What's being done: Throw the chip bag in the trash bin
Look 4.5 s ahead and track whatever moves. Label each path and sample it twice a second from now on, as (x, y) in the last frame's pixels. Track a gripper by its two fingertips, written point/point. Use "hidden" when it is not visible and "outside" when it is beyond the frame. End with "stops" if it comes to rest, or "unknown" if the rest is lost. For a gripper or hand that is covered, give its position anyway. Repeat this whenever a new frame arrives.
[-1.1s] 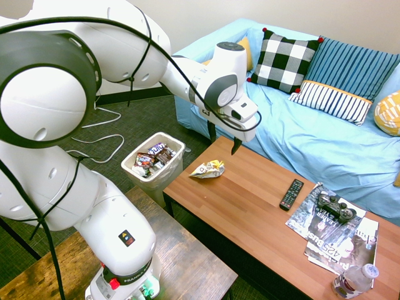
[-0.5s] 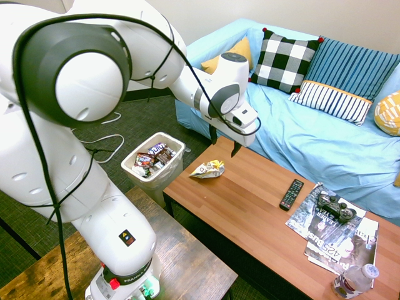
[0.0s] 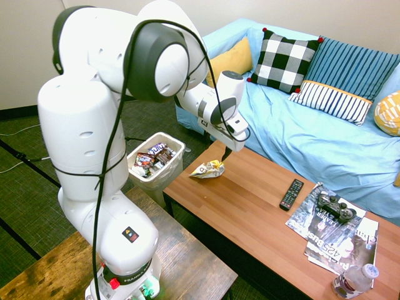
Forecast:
yellow and white chip bag: (208, 169) (208, 169) (208, 169) (208, 169) (208, 167) (208, 162) (187, 149) (165, 136) (156, 134) (158, 137)
gripper: (222, 160)/(208, 149) (221, 167)/(209, 156) (219, 171)/(208, 160) (219, 173)/(208, 162) (218, 170)/(210, 163) (216, 163)/(212, 159) (196, 145)/(196, 145) (169, 129)/(169, 129) (160, 130)/(160, 130) (161, 131)/(158, 129)

